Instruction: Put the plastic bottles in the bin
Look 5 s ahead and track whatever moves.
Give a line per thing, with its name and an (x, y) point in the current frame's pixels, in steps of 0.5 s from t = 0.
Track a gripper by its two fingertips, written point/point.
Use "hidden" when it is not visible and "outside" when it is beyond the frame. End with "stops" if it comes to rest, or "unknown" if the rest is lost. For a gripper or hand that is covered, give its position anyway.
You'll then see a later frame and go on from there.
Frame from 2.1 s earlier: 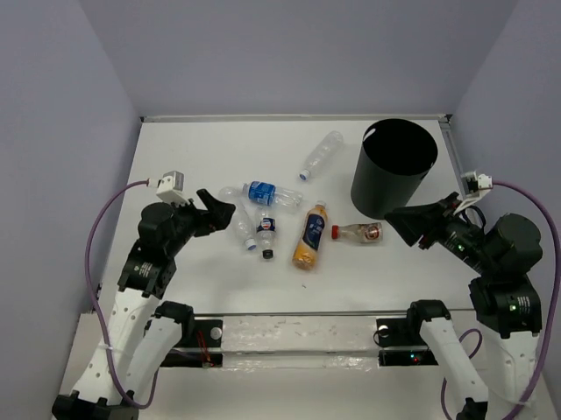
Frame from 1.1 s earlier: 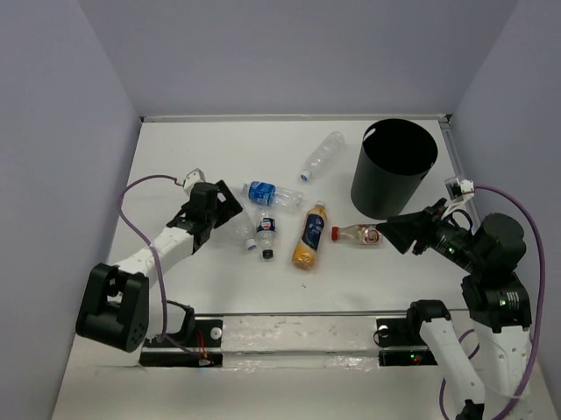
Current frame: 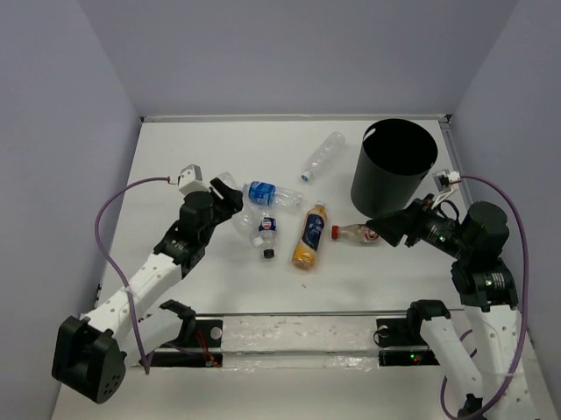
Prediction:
clear plastic bottle: (239, 208) (266, 209) (285, 217) (306, 238) (309, 238) (316, 230) (323, 217) (354, 173) (390, 150) (406, 164) (404, 168)
small black-capped bottle: (266, 232) (266, 232) (266, 232) (266, 232) (266, 232) (266, 232) (266, 232) (266, 232) (266, 232) (268, 227) (274, 214)
robot's left gripper: (222, 200)/(239, 192) (255, 194)/(271, 192) (277, 200)/(294, 207) (302, 221)/(317, 235) (306, 220)/(321, 237) (316, 216)/(331, 233) (309, 207)/(333, 230) (253, 217)/(284, 219) (241, 227)/(271, 223) (253, 233)/(273, 232) (259, 220)/(279, 220)
robot's right gripper: (367, 219)/(378, 214) (335, 215)/(347, 210) (323, 192)/(339, 187) (327, 187)/(347, 185) (329, 192)/(350, 190) (318, 211)/(336, 207) (324, 202)/(336, 200) (400, 104)/(421, 108) (407, 112)/(438, 120) (372, 143)/(404, 146) (303, 202)/(324, 198)

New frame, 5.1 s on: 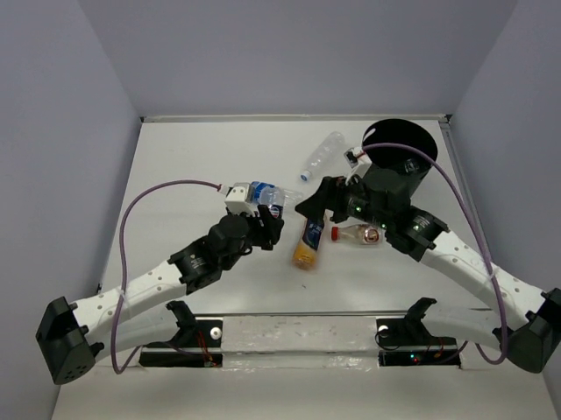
small black-capped bottle: (274, 213) (287, 208) (337, 172) (411, 132) (409, 159) (409, 168) (409, 168) (409, 168) (409, 168) hidden hidden
orange bottle with navy label: (310, 236) (310, 236) (311, 236) (311, 236) (311, 234) (313, 218) (348, 171) (392, 120) (410, 134) (403, 151) (402, 155)
robot's left gripper: (262, 219)/(281, 220) (281, 218)/(298, 225) (282, 223)/(308, 232) (291, 239)/(317, 249) (292, 247)/(310, 254) (297, 239)/(312, 245) (301, 239)/(318, 248) (294, 202)/(322, 211) (296, 161)/(325, 165) (309, 156)/(334, 166) (306, 155)/(330, 164)
robot's right gripper: (296, 205)/(317, 200) (273, 206)/(292, 202) (317, 142)/(334, 143) (424, 99)/(447, 108) (390, 125)/(422, 133) (320, 206)/(341, 205) (311, 202)/(324, 204) (394, 94)/(410, 100) (420, 107)/(440, 113) (400, 117)/(433, 126) (382, 141)/(410, 145)

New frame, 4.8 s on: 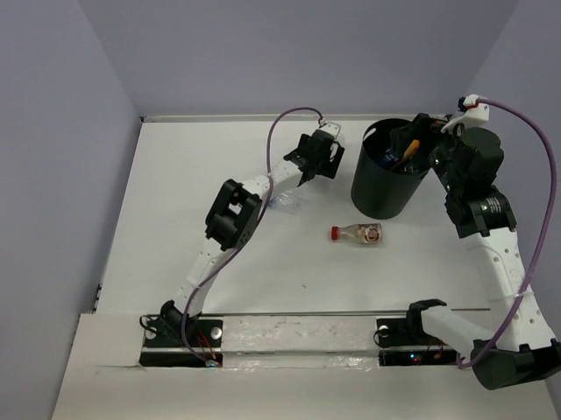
orange bottle with navy label: (402, 155) (402, 154) (399, 150) (399, 150) (399, 150) hidden (399, 153) (397, 156) (394, 156) (389, 150) (389, 147)
clear plastic bottle: (323, 156) (321, 155) (314, 148) (319, 131) (344, 167) (360, 163) (401, 130) (384, 144) (380, 149) (378, 147) (384, 149)
robot's left gripper: (306, 159)/(330, 168) (304, 156)/(323, 162) (296, 152)/(317, 156) (310, 150)/(331, 159) (329, 181)/(344, 193) (319, 182)/(340, 196) (254, 186)/(280, 177) (235, 207)/(258, 191) (236, 211)/(256, 193) (241, 202)/(259, 183) (250, 194)/(265, 178)
robot's right gripper: (393, 129)/(424, 135) (378, 148)/(404, 150) (373, 160)/(396, 156) (352, 159)/(370, 156) (343, 158)/(360, 154) (362, 136)/(375, 135) (427, 91)/(450, 96) (392, 111)/(413, 113) (375, 127)/(408, 131) (364, 134)/(396, 132) (311, 190)/(337, 180)

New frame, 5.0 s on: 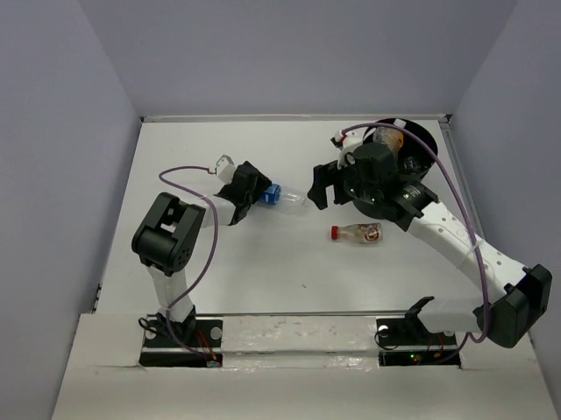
clear bottle with blue label: (280, 196) (280, 195) (295, 203) (304, 208) (315, 201) (383, 145) (437, 117) (430, 130) (416, 137) (412, 141) (407, 143)
robot's left gripper: (251, 193)/(265, 178) (250, 189)/(262, 178) (271, 184)/(285, 178) (281, 185)/(296, 182) (280, 179)/(299, 176) (273, 184)/(296, 184) (301, 208)/(325, 218) (321, 206)/(345, 225) (330, 211)/(352, 231) (334, 212)/(355, 233) (340, 217)/(359, 239)
robot's right gripper: (309, 192)/(336, 181) (295, 210)/(318, 196) (289, 204)/(312, 191) (291, 205)/(307, 198) (302, 198)/(315, 193) (376, 135)/(395, 135) (444, 97)/(464, 106) (420, 120)/(438, 126) (410, 132)/(427, 137) (401, 138)/(421, 141) (397, 146)/(423, 151)

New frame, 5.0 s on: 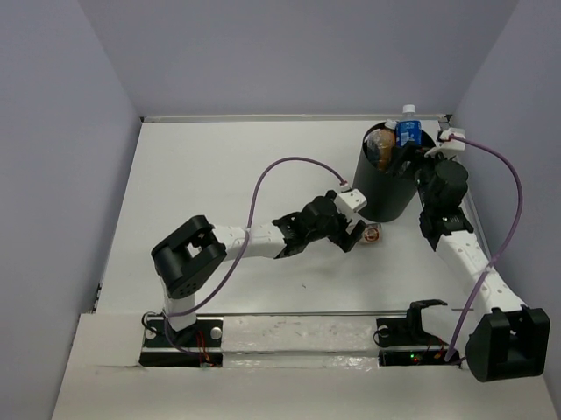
small red-capped bottle: (359, 233) (359, 233) (360, 233) (358, 230) (349, 228) (359, 237) (361, 235) (369, 214) (416, 150) (432, 146) (427, 149)
robot's left gripper: (341, 215)/(360, 237) (343, 219)/(361, 241) (347, 223)/(362, 245) (344, 229)/(355, 243) (336, 227)/(350, 240) (350, 233)/(363, 248) (352, 234)/(365, 249) (330, 206)/(357, 230) (280, 210)/(311, 226) stops
robot's right gripper: (396, 145)/(423, 150) (408, 143)/(436, 150) (401, 165)/(427, 169) (395, 182)/(419, 183) (382, 206)/(404, 213) (364, 214)/(380, 221) (365, 214)/(375, 218) (376, 191)/(387, 195) (431, 120)/(451, 130) (443, 118)/(467, 127) (433, 117)/(458, 123)

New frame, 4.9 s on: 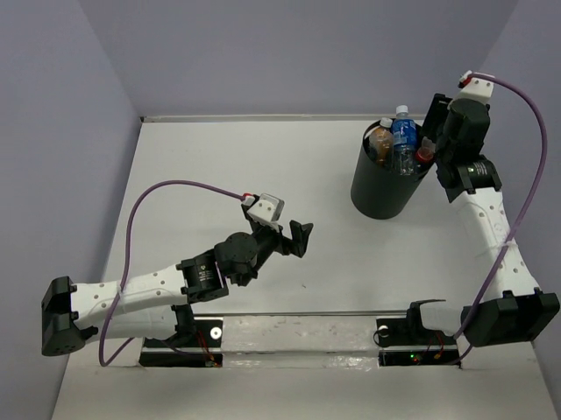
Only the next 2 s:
small red-capped bottle: (429, 147) (422, 159) stops
robot's left gripper: (280, 210)/(311, 224) (284, 212)/(314, 226) (288, 214)/(318, 227) (283, 202)/(315, 211) (270, 192)/(304, 199)
robot's right gripper: (437, 115)/(462, 122) (418, 140)/(441, 144) (405, 143)/(438, 150) (413, 137)/(446, 146) (424, 143)/(457, 150)

